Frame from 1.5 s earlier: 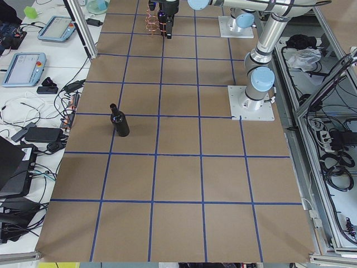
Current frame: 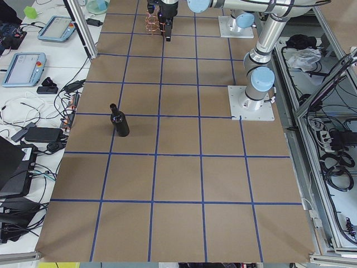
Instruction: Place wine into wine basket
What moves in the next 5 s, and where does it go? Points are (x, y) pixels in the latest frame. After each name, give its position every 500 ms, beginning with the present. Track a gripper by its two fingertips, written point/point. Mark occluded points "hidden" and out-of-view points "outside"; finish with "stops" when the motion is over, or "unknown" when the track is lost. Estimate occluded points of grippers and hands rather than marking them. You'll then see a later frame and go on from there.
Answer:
robot's left gripper: (168, 42)/(170, 30) (168, 43)/(169, 32) (167, 44)/(168, 33) (158, 58)/(159, 45) (141, 76)/(142, 62) (127, 96)/(129, 81) (120, 111)/(122, 96) (114, 116)/(116, 101) (114, 116)/(115, 101) (116, 114)/(117, 104) (116, 112)/(117, 107)

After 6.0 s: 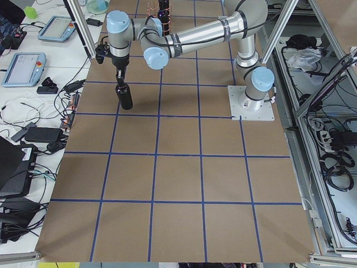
dark wine bottle: (124, 94) (133, 79) (143, 64) (155, 55) (165, 56) (166, 58) stops
robot's left gripper: (121, 85)/(122, 80) (133, 64)/(134, 59) (144, 48)/(145, 44) (159, 41)/(160, 37) (166, 43)/(166, 39) (167, 45)/(167, 41) (169, 45)/(169, 38) (166, 38)/(165, 28) (157, 46)/(155, 34) (151, 70)/(149, 57) (151, 77)/(149, 63)
robot's right gripper: outside outside outside outside outside outside outside outside (176, 1)/outside (171, 25)/(174, 17) (170, 43)/(174, 34)

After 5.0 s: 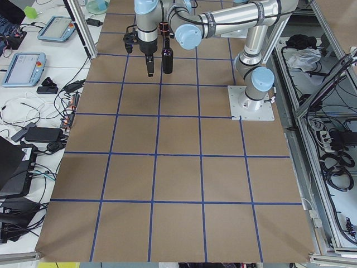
dark wine bottle: (167, 58) (167, 58) (167, 58) (167, 58) (167, 58) (168, 57) (169, 51) (171, 45) (171, 41) hidden hidden
robot's left gripper: (151, 77)/(149, 64) (151, 78)/(149, 65) (151, 78)/(149, 65) (152, 79)/(150, 66) (152, 79)/(151, 65) (152, 79)/(151, 65) (152, 79)/(151, 65) (154, 79)/(152, 66) (155, 76)/(154, 62) (158, 57)/(158, 45) (164, 44)/(165, 31)
robot's right gripper: (170, 43)/(174, 35) (166, 46)/(170, 37) (163, 45)/(167, 37) (163, 47)/(166, 40) (164, 48)/(167, 42) (166, 47)/(167, 44) (166, 47)/(168, 44) (167, 41)/(169, 38) (173, 12)/(174, 9) outside outside

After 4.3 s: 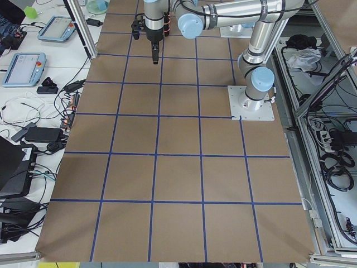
robot's left gripper: (156, 65)/(155, 52) (162, 46)/(163, 34) (167, 44)/(168, 32) stops

